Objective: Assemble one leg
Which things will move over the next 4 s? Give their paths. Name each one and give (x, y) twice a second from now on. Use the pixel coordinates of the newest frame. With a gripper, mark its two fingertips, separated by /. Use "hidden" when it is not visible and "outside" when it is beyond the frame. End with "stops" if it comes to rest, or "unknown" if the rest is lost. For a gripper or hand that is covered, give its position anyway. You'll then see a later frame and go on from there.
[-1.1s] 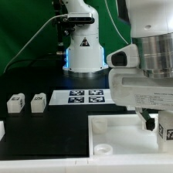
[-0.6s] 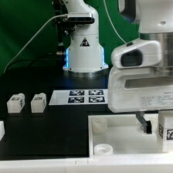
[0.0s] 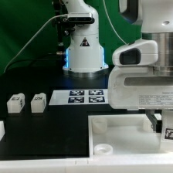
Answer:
white table leg with marker tags: (170, 132) (168, 132) (168, 132) (169, 132) (169, 132) (169, 132) (168, 132) (165, 132) (159, 132)
white square tabletop with corner sockets: (129, 138) (129, 138) (129, 138) (129, 138) (129, 138) (129, 138) (129, 138) (127, 136) (124, 136)
gripper: (163, 131)/outside (162, 130)/outside (166, 129)/(171, 136) (168, 126)/(171, 140) (165, 123)/outside (156, 127)/outside (154, 129)/outside (155, 129)/outside (150, 129)/(167, 135)

